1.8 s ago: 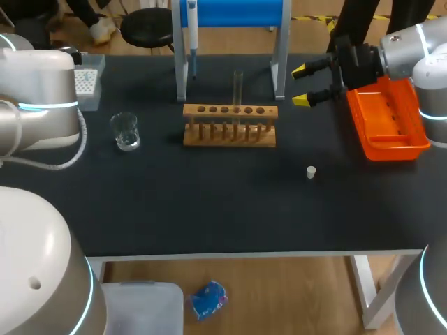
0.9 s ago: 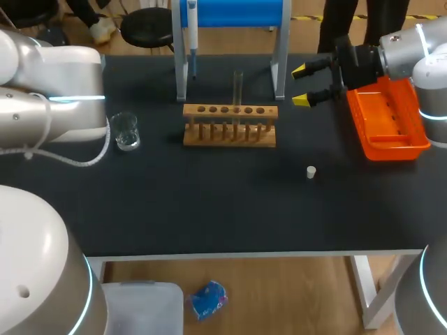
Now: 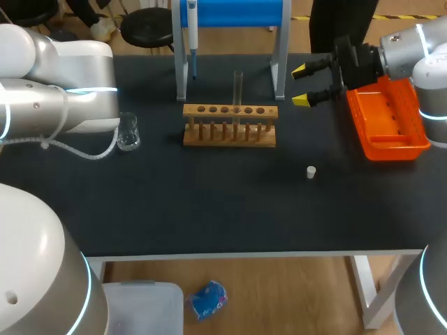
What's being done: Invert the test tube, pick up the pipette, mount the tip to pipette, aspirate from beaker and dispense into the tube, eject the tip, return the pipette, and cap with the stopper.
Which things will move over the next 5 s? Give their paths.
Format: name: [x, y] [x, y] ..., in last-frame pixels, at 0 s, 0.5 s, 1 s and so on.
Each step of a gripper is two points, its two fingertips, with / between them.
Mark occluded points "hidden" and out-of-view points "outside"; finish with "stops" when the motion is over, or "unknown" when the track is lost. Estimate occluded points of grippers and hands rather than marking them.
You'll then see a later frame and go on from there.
robot's left gripper: [74, 71]/[98, 70] [75, 71]/[94, 70] [80, 73]/[92, 72] [80, 74]/[92, 73] [84, 75]/[87, 75] [85, 75]/[87, 75] [84, 72]/[86, 72] [82, 68]/[84, 68] [80, 62]/[83, 62] [77, 54]/[80, 54] [75, 36]/[78, 36]

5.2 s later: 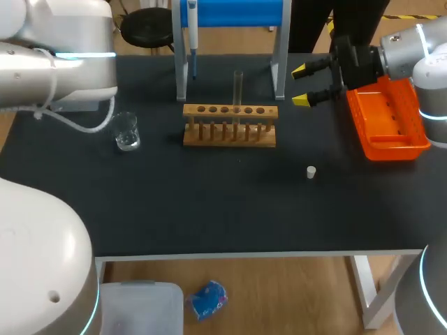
blue pipette tip: hidden [73, 20] [114, 23] [138, 42] [169, 66] [194, 85] [199, 85] [212, 96] [226, 107] [237, 115] [237, 115]
robot's left gripper: [75, 17]/[78, 17] [68, 7]/[71, 8] [109, 14]/[111, 16] [138, 34]/[140, 36] [156, 48]/[156, 50] [198, 70]/[198, 73] [203, 76]/[203, 78] [237, 99]/[237, 101] [242, 101]/[242, 103] stops
robot's right gripper: [291, 101]/[290, 78] [291, 101]/[290, 78] [291, 101]/[290, 78] [291, 101]/[291, 78] [303, 122]/[298, 96] [282, 146]/[275, 116] [280, 147]/[272, 116] [263, 151]/[255, 121] [254, 143]/[247, 114] [234, 133]/[230, 106] [225, 126]/[224, 107]

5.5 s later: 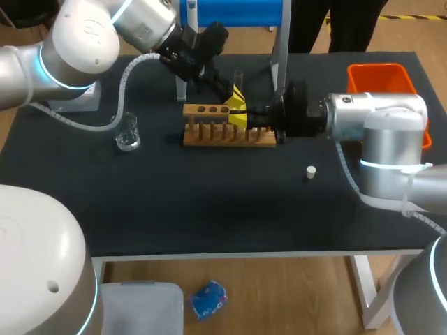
blue pipette tip: [237, 115] [237, 116] [256, 125] [279, 134] [284, 136] stops
robot's left gripper: [243, 102]/[243, 104] [242, 99]/[242, 106] [242, 92]/[242, 113] [242, 92]/[242, 113] [242, 92]/[242, 113] [210, 67]/[217, 87] [159, 64]/[177, 80] [153, 57]/[178, 72] [160, 41]/[188, 49] [167, 40]/[196, 48] [174, 33]/[204, 39]
robot's right gripper: [226, 117]/[226, 115] [225, 118]/[225, 117] [242, 126]/[241, 124] [269, 137]/[268, 135] [273, 138]/[272, 137] stops

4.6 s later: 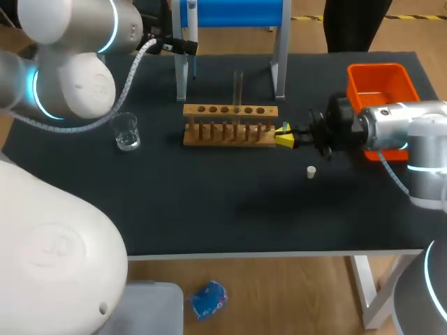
robot's left gripper: [166, 39]/[196, 46] [175, 32]/[205, 38] [181, 22]/[212, 28] [183, 18]/[215, 21] [183, 18]/[215, 19] [183, 17]/[215, 17] [181, 16]/[213, 15] [180, 17]/[212, 16] [180, 18]/[212, 16] [180, 18]/[211, 17] [192, 19]/[200, 18]

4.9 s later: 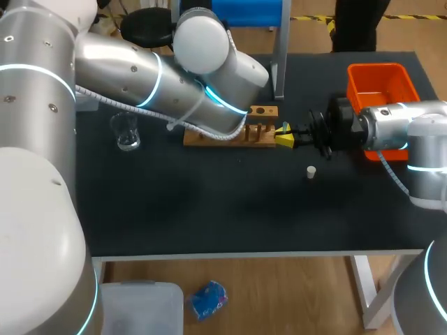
white and blue pipette: hidden hidden hidden hidden hidden hidden [185, 3] [187, 3] [197, 7] [216, 15] [230, 26]
robot's left gripper: [190, 19]/[202, 18] [192, 18]/[200, 18] [191, 6]/[199, 6] outside outside outside outside outside outside outside [241, 3]/[239, 7]

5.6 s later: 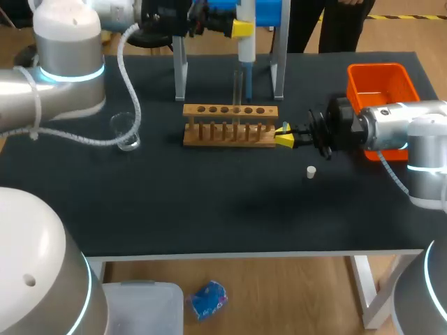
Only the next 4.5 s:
blue pipette tip: [284, 136] [284, 136] [284, 136] [284, 136] [281, 133] [269, 127] [248, 122] [246, 118] stops
white and blue pipette: [247, 39] [254, 54] [251, 50] stops
robot's left gripper: [254, 20]/[253, 25] [262, 38]/[262, 44] [259, 34]/[259, 40] stops
robot's right gripper: [272, 138]/[272, 136] [272, 138]/[272, 136] [272, 138]/[272, 136] [272, 138]/[272, 136] [272, 138]/[272, 136] [261, 127]/[260, 125] [239, 125]/[238, 123] [235, 120]/[234, 117] [237, 120]/[236, 117] [239, 118]/[238, 116]

